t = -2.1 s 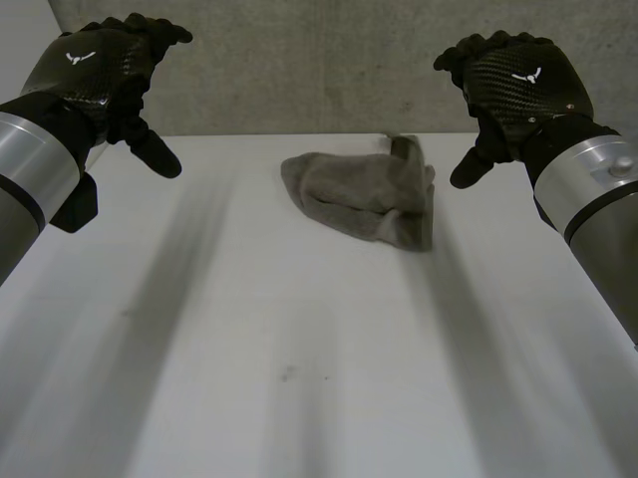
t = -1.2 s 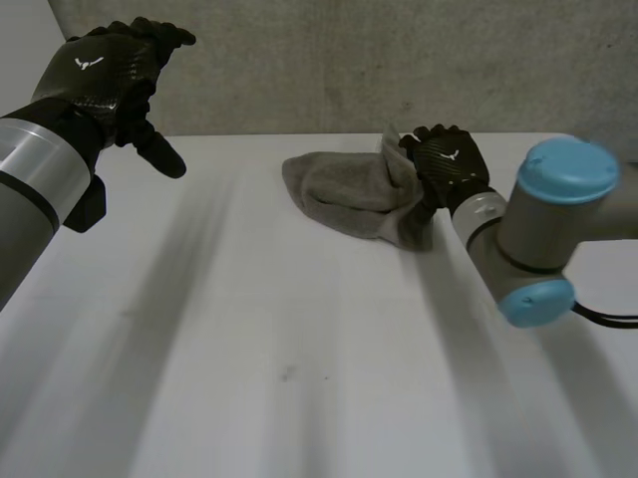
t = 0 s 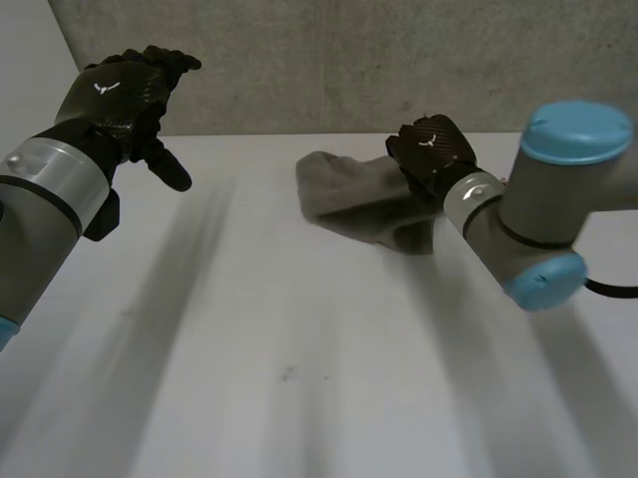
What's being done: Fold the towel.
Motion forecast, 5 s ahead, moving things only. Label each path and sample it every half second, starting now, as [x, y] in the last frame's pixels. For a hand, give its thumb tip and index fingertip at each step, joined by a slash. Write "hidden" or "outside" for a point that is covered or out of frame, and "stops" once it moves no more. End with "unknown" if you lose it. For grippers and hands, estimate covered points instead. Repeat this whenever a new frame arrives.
grey towel: [373, 199] [373, 243] [374, 286] [374, 304] [374, 304] [374, 304] [374, 304] [374, 303] [370, 294] [364, 262] [363, 217]
left robot hand: [185, 185]/[198, 66] [254, 257]/[286, 157] [323, 330]/[374, 249] [353, 355]/[401, 308] [308, 284]/[343, 231] [300, 293]/[335, 243] [315, 317]/[344, 287] [308, 339]/[336, 319] [300, 314]/[321, 297] [259, 216]/[277, 192] [210, 129]/[225, 109]
right robot hand: [409, 181]/[391, 149] [452, 247]/[431, 191] [496, 312]/[472, 232] [515, 343]/[492, 254] [497, 353]/[470, 261] [486, 360]/[457, 267] [487, 365]/[458, 273] [485, 370]/[456, 278] [479, 381]/[449, 288] [477, 345]/[449, 259] [494, 216]/[474, 157]

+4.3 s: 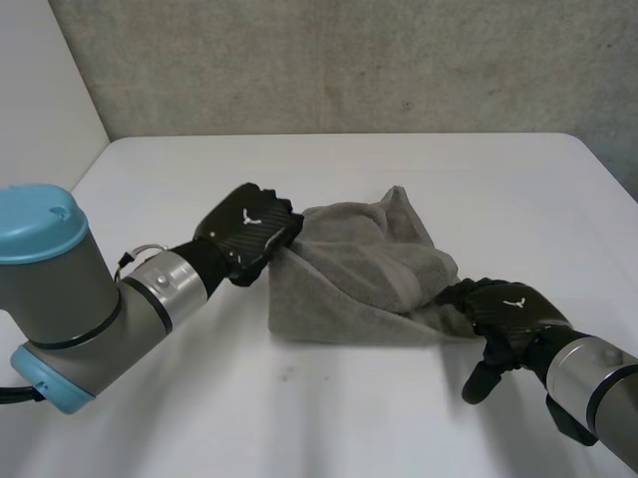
grey towel: [365, 280] [363, 235] [362, 189] [344, 217] [338, 233] [370, 209] [384, 199] [407, 231] [400, 246] [379, 213] [342, 289]
left robot hand: [279, 251]/[298, 225] [230, 164]/[246, 142] [181, 77]/[194, 60] [177, 82]/[194, 62] [200, 129]/[213, 110] [183, 172]/[202, 134] [253, 233]/[286, 144] [319, 258]/[351, 202] [331, 254]/[353, 215] [222, 143]/[236, 122] [159, 268]/[185, 239]
right robot hand: [471, 396]/[439, 300] [487, 268]/[464, 198] [504, 139]/[488, 96] [491, 82]/[479, 53] [455, 104]/[442, 77] [457, 141]/[443, 111] [451, 90]/[431, 58] [457, 108]/[434, 68] [458, 134]/[431, 93] [497, 112]/[475, 77] [487, 260]/[467, 235]

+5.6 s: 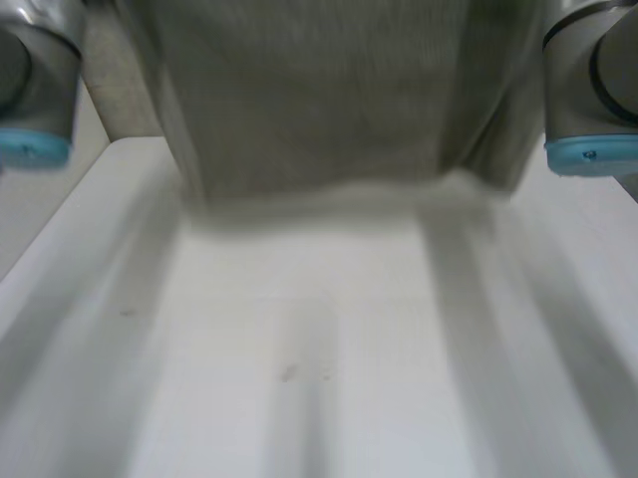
grey towel: [334, 85] [312, 201] [329, 235] [331, 242] [331, 245] [334, 260] [338, 282] [338, 279] [338, 269] [337, 261] [337, 261]
left robot hand: [100, 0]/[115, 0] [173, 215]/[185, 189] [175, 281]/[191, 249] [177, 287]/[194, 257] [165, 292]/[180, 264] [145, 300]/[163, 271] [120, 311]/[145, 277] [129, 295]/[158, 247] [146, 271]/[179, 206] [159, 259]/[194, 180] [160, 288]/[191, 202]
right robot hand: [528, 0]/[513, 0] [449, 231]/[432, 199] [477, 288]/[476, 242] [498, 309]/[493, 283] [515, 307]/[506, 283] [536, 302]/[522, 276] [561, 299]/[540, 272] [551, 286]/[534, 243] [533, 271]/[522, 208] [521, 266]/[516, 194] [534, 293]/[529, 251]

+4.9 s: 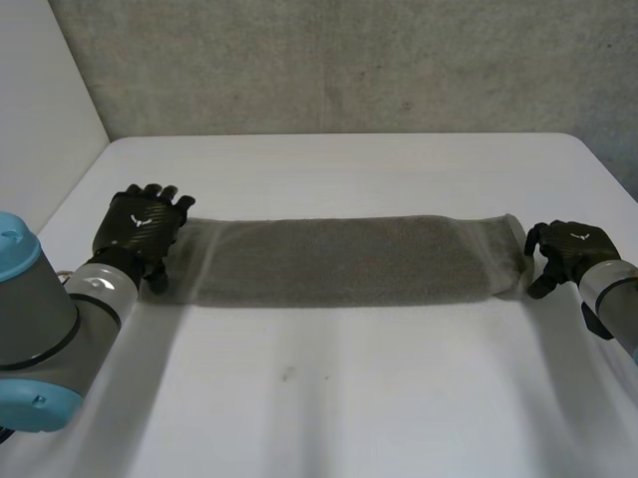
grey towel: [337, 261] [337, 261] [338, 261] [365, 264] [389, 269] [327, 272] [327, 272] [343, 272] [352, 281] [351, 294] [351, 294]
left robot hand: [159, 288]/[190, 201] [161, 290]/[191, 204] [161, 291]/[192, 205] [161, 293]/[193, 206] [162, 294]/[194, 206] [161, 282]/[194, 191] [313, 293]/[352, 207] [268, 280]/[291, 189] [233, 280]/[249, 183] [245, 266]/[260, 162] [281, 231]/[291, 121]
right robot hand: [533, 293]/[528, 251] [536, 295]/[530, 250] [531, 286]/[528, 258] [555, 249]/[551, 227] [526, 185]/[517, 161] [313, 267]/[272, 197] [430, 320]/[408, 242] [445, 294]/[428, 248] [392, 301]/[374, 276] [336, 316]/[309, 267] [391, 289]/[362, 198]

